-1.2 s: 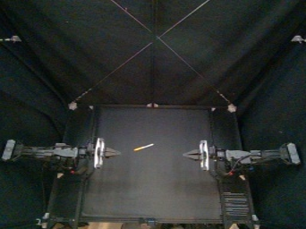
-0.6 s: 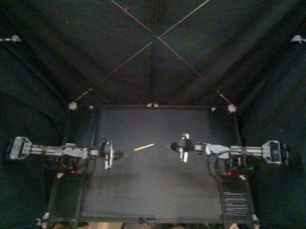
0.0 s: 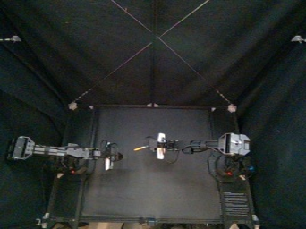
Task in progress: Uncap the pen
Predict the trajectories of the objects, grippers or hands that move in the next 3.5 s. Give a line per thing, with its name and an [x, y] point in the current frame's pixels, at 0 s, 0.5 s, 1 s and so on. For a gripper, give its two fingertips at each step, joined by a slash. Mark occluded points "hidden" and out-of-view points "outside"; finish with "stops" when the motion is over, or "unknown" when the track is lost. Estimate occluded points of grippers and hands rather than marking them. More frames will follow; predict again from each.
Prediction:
robot's left gripper: [125, 158]/[125, 158] [124, 156]/[124, 156] [124, 155]/[124, 156] [124, 152]/[124, 155] [127, 145]/[127, 155] [131, 146]/[132, 156] [133, 146]/[134, 156] [134, 149]/[134, 153]
robot's right gripper: [153, 151]/[153, 148] [152, 152]/[153, 142] [152, 151]/[154, 142] [154, 150]/[155, 146] [151, 154]/[151, 149] [150, 157]/[150, 152] stops

